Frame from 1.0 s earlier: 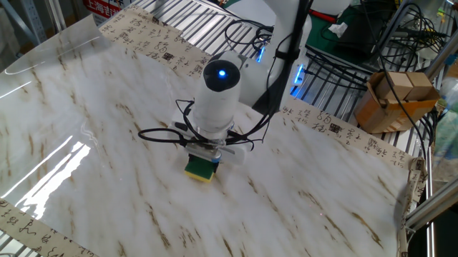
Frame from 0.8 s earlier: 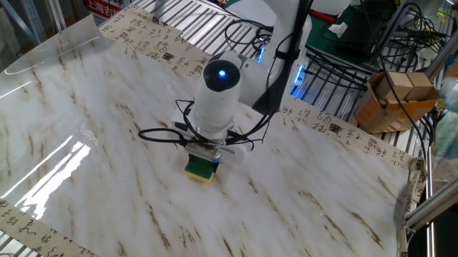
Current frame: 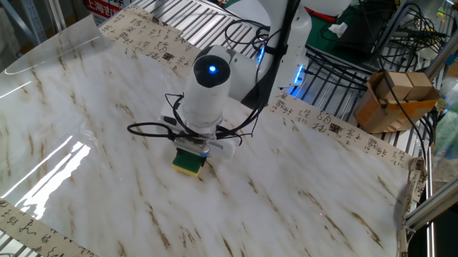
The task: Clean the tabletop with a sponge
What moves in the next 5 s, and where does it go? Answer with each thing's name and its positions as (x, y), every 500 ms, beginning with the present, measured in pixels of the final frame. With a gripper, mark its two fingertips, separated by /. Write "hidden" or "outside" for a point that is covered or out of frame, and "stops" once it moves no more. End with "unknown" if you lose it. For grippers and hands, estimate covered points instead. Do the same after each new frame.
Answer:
green and yellow sponge: (188, 163) (190, 165) (189, 167) (190, 168) (192, 169) (196, 170) (202, 171) (205, 172) (212, 174) (215, 173) (218, 173)
gripper: (182, 156)/(202, 164) (183, 160)/(203, 167) (184, 163)/(203, 170) (185, 164)/(204, 171) (186, 164)/(205, 171) (194, 165)/(213, 173) (197, 166)/(216, 174) (201, 167)/(219, 175) (209, 169)/(227, 178) (211, 165)/(229, 174) (214, 165)/(232, 174)

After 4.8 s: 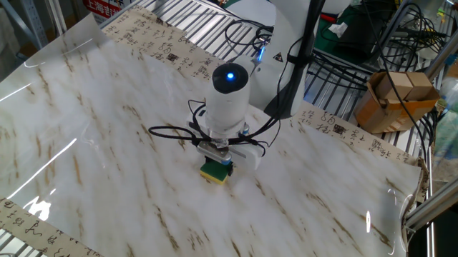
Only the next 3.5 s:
green and yellow sponge: (215, 171) (223, 174) (225, 176) (222, 175) (217, 172) (213, 168) (208, 164) (205, 161)
gripper: (212, 164)/(230, 173) (218, 166)/(236, 176) (222, 170)/(240, 180) (218, 169)/(236, 179) (209, 165)/(227, 174) (202, 161)/(220, 170) (201, 155)/(219, 164) (201, 154)/(220, 163)

